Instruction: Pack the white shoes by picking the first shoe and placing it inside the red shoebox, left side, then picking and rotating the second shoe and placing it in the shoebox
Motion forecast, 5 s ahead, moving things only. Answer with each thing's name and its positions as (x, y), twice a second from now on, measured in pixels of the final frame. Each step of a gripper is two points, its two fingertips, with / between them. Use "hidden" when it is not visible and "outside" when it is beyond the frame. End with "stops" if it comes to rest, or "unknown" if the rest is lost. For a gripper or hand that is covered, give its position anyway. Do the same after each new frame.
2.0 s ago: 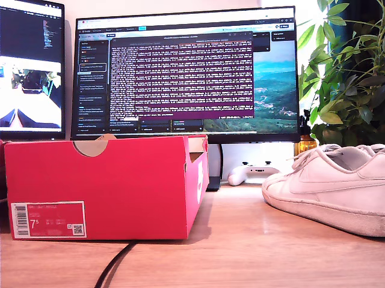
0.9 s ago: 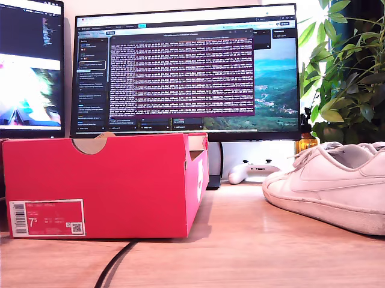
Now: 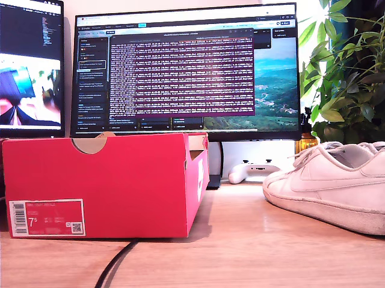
white sneaker: (340, 190) (340, 190) (340, 190) (340, 190) (340, 190) (341, 185) (341, 177) (342, 169) (247, 114) (175, 92) (139, 121)
right gripper: outside outside outside outside (334, 160)/(373, 156) (327, 161)/(360, 158) (316, 164)/(338, 162) (305, 167)/(316, 166) (227, 100)/(236, 102) (168, 72)/(176, 75) (136, 101)/(146, 104)

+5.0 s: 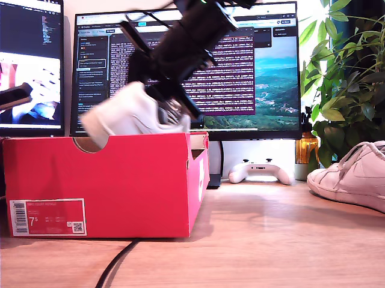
white sneaker: (136, 123) (118, 132) (110, 158) (106, 173) (105, 176) (104, 180) stops
right gripper: (133, 103)/(143, 107) (113, 111)/(123, 116) (101, 134)/(115, 140) (107, 135)/(124, 144) (120, 118)/(140, 130) (133, 102)/(156, 116) (200, 106)/(227, 112) (276, 104)/(308, 102) (334, 86)/(369, 84) outside outside

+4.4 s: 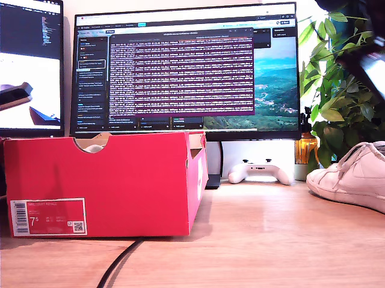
white sneaker: (362, 177) (362, 177) (362, 177) (358, 174) (347, 154) (325, 101) (263, 45) (204, 41) (177, 63) (166, 97) (158, 130)
right gripper: outside outside outside outside outside outside (302, 37)/(309, 34) (240, 27)/(246, 25) (210, 42)/(216, 41) (195, 79)/(200, 78) (182, 114)/(187, 112)

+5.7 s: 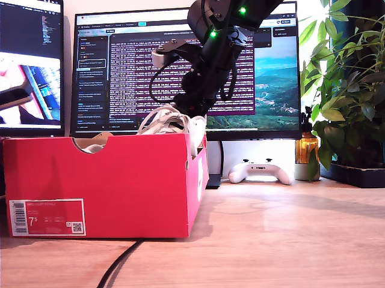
white sneaker: (164, 153) (161, 163) (158, 174) stops
right gripper: (182, 135)/(187, 132) (180, 117)/(184, 115) (177, 98)/(181, 97) (199, 99)/(202, 98) (222, 94)/(225, 94) (258, 91)/(261, 90) (302, 89)/(305, 88) outside outside outside outside

